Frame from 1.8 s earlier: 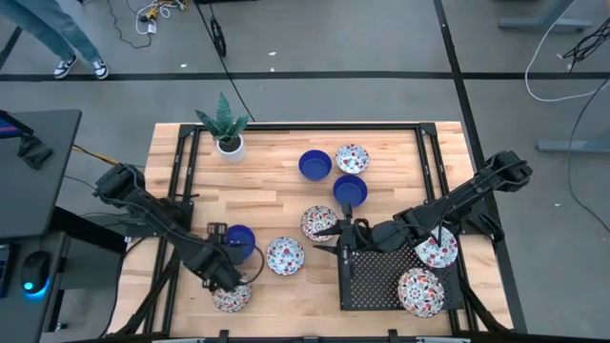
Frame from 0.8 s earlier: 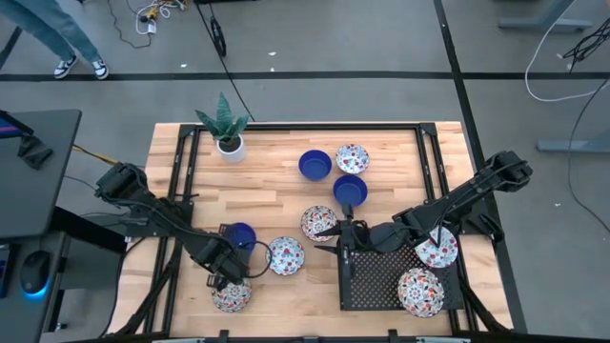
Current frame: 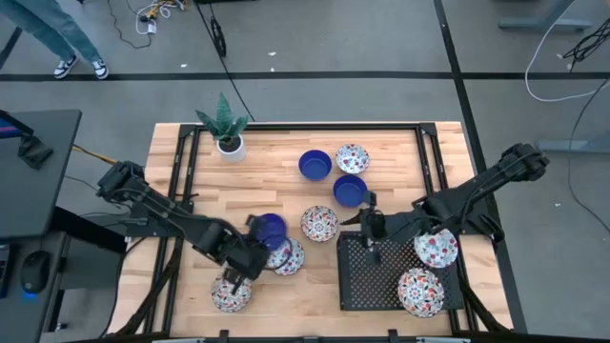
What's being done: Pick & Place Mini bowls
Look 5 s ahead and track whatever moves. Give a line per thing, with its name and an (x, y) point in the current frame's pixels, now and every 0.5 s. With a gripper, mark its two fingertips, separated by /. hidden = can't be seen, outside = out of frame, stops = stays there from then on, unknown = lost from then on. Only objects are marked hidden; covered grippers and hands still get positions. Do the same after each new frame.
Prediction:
blue mini bowl: (270, 232) (315, 235) (316, 236) (316, 237) (319, 232) (337, 233) (359, 238) (373, 240) (368, 243) stops
robot's left gripper: (262, 250)/(262, 250) (301, 252)/(301, 252) (302, 251)/(302, 251) (302, 250)/(302, 251) (304, 242)/(302, 246) (311, 234)/(305, 249) (318, 220)/(318, 238) (290, 194)/(297, 209) (284, 204)/(291, 217) (288, 211)/(296, 223) (289, 212)/(297, 224)
robot's right gripper: (342, 236)/(341, 226) (351, 260)/(344, 246) (337, 252)/(325, 238) (333, 252)/(327, 245) (331, 250)/(330, 249) (350, 252)/(350, 252) (362, 263)/(362, 263) (365, 262)/(365, 262) (355, 260)/(355, 260) stops

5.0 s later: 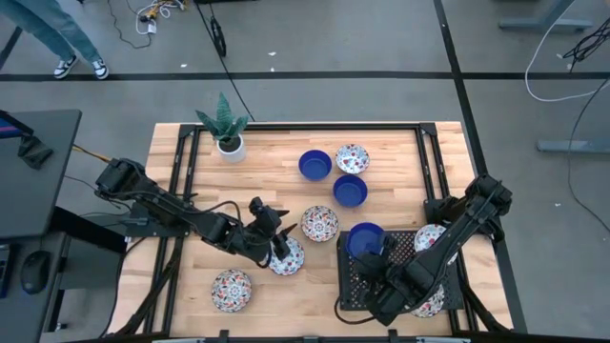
robot's left gripper: (289, 212)/(297, 224) (289, 212)/(297, 224) (289, 212)/(297, 224) (290, 212)/(297, 224) (298, 197)/(304, 208) (303, 150)/(308, 160) (305, 155)/(309, 165) stops
robot's right gripper: (357, 264)/(358, 262) (359, 271)/(361, 265) (361, 274)/(363, 263) (366, 187)/(372, 178) (366, 158)/(368, 150) (361, 170)/(362, 161) (363, 175)/(360, 165) (361, 175)/(359, 167) (358, 171)/(357, 167) (361, 165)/(361, 164) (373, 156)/(373, 156)

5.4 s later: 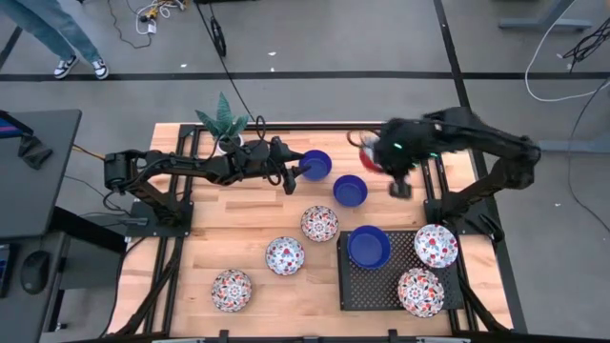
red bowl with floral interior: (378, 154) (406, 224) (415, 237) (418, 235) (424, 235) (432, 236) (426, 224) (409, 203) (407, 215) (407, 199) (395, 197)
robot's right gripper: (379, 174)/(379, 174) (411, 246)/(411, 246) (449, 283)/(449, 283) (439, 276)/(439, 276) (433, 255)/(433, 255) (440, 252)/(440, 252) (440, 262)/(440, 262) (415, 221)/(415, 221) (425, 235)/(425, 235) (417, 218)/(417, 218) (410, 215)/(410, 215)

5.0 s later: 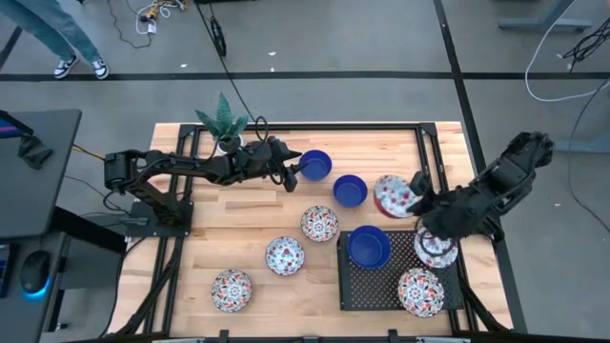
red bowl with floral interior: (395, 197) (418, 231) (434, 245) stops
robot's left gripper: (302, 155)/(307, 165) (300, 153)/(305, 162) (299, 153)/(305, 162) (299, 153)/(305, 162) (300, 153)/(305, 163) (300, 153)/(305, 163) (300, 155)/(306, 165) (300, 155)/(306, 165) (300, 155)/(306, 165) (300, 155)/(306, 164) (312, 165)/(316, 177)
robot's right gripper: (410, 215)/(410, 215) (435, 250)/(435, 250) (451, 262)/(451, 262) (449, 259)/(449, 259) (451, 258)/(451, 258) (451, 258)/(451, 257) (452, 259)/(450, 255) (455, 264)/(447, 251) (453, 267)/(446, 255) (449, 265)/(449, 264) (422, 267)/(419, 258)

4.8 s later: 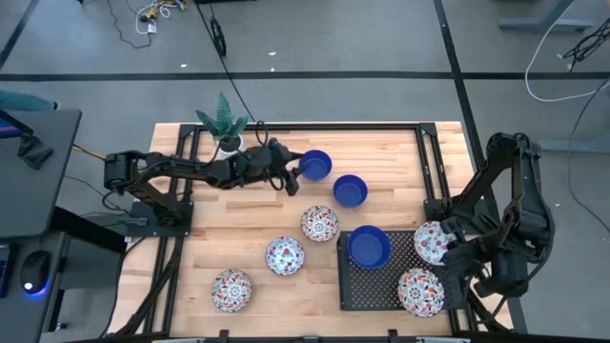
white bowl with mandala pattern: (231, 291) (231, 291) (231, 291) (231, 291) (231, 291) (231, 291) (231, 291) (231, 290) (236, 281) (256, 256) (296, 217)
robot's left gripper: (305, 157)/(310, 168) (315, 185)/(318, 199) (265, 233)/(269, 247) (228, 286)/(231, 301) (232, 304)/(236, 318) (235, 303)/(239, 315) (238, 304)/(241, 312) (238, 301)/(242, 310) (240, 303)/(241, 306) (261, 271)/(261, 272) (293, 229)/(293, 229)
robot's right gripper: (442, 268)/(439, 263) (373, 257)/(371, 244) (333, 209)/(334, 198) (332, 219)/(332, 207) (332, 219)/(332, 207) (332, 219)/(332, 207) (332, 219)/(332, 207) (332, 219)/(332, 207) (332, 219)/(332, 207) (341, 230)/(338, 218) (351, 237)/(346, 226)

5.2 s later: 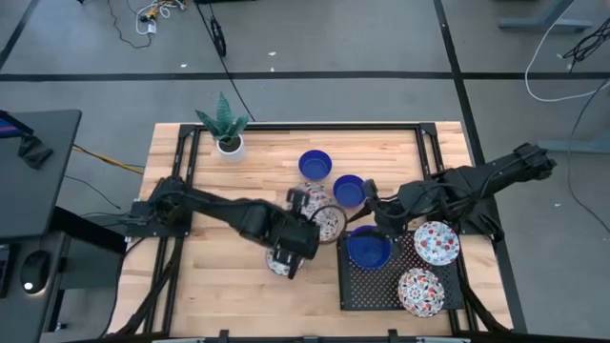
white bowl with mandala pattern: (310, 203) (336, 198) (336, 195) (340, 194) (361, 195) (400, 238) (425, 282) (425, 290) (426, 289) (424, 286) (420, 285)
robot's left gripper: (305, 222)/(305, 223) (326, 218)/(326, 218) (329, 216)/(328, 217) (330, 212)/(329, 215) (347, 203)/(343, 218) (332, 178)/(331, 194) stops
robot's right gripper: (352, 236)/(347, 223) (350, 227)/(343, 214) (349, 214)/(346, 205) (349, 216)/(348, 213) (361, 212)/(361, 212) (402, 261)/(402, 261) (434, 306)/(434, 306) (432, 315)/(432, 315) (430, 314)/(430, 314) (422, 309)/(422, 309) (419, 309)/(419, 309)

